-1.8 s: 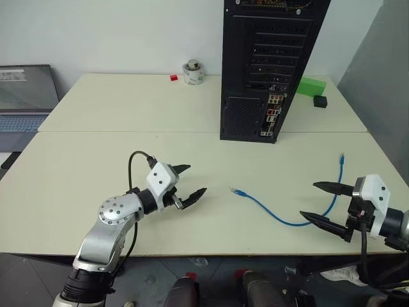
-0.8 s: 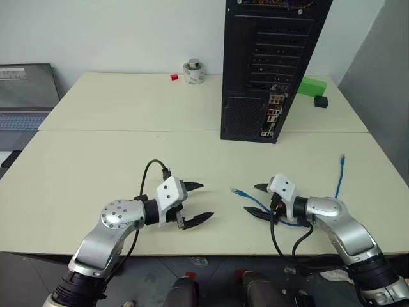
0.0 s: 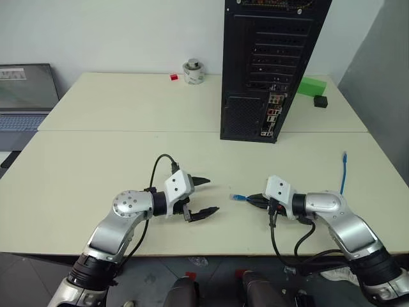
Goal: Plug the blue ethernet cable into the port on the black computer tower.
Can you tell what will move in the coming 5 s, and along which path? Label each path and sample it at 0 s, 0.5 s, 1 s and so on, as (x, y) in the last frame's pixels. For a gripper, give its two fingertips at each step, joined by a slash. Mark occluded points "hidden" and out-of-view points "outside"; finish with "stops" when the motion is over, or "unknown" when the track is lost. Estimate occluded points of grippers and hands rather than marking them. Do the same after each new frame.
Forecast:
blue ethernet cable: (300, 201) (295, 202) (293, 202) (293, 202) (293, 198) (293, 194) (293, 192) (292, 191) (291, 192) (291, 191) (295, 189)
left gripper: (211, 181)/(220, 208) (219, 191)/(223, 214) (222, 198)/(223, 207) (222, 199)/(223, 205) (223, 194)/(224, 200) (225, 187)/(226, 193) (226, 182)/(225, 189) (226, 180)/(224, 187) (225, 178)/(224, 186) (227, 174)/(227, 185) (216, 156)/(223, 178)
right gripper: (247, 197)/(246, 200) (239, 201)/(239, 204) (236, 200)/(236, 203) (236, 199)/(236, 204) (240, 188)/(237, 200) (245, 174)/(238, 193) (243, 171)/(235, 190) (238, 176)/(232, 188) (233, 181)/(233, 184) (233, 180)/(233, 184) (244, 172)/(244, 174)

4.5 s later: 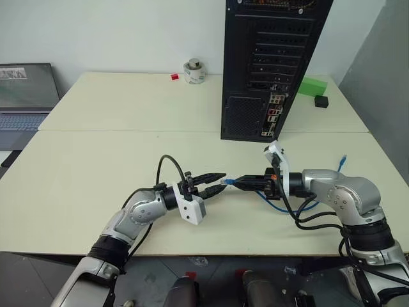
blue ethernet cable: (291, 191) (295, 189) (299, 175) (307, 166) (311, 166) (310, 166) (309, 166) (308, 165) (305, 163) (301, 161) (298, 159)
left gripper: (227, 174)/(227, 185) (216, 156)/(223, 178) (210, 141)/(223, 162) (213, 129)/(229, 146) (218, 123)/(233, 139) (218, 122)/(233, 139) (219, 122)/(234, 139) (219, 122)/(234, 139) (217, 122)/(232, 139) (214, 124)/(230, 140) (213, 124)/(229, 140)
right gripper: (233, 180)/(233, 184) (244, 172)/(244, 174) (256, 145)/(255, 148) (272, 124)/(271, 127) (275, 117)/(274, 120) (272, 115)/(271, 118) (271, 114)/(271, 118) (270, 114)/(270, 117) (267, 112)/(267, 115) (263, 111)/(262, 114) (260, 109)/(258, 112)

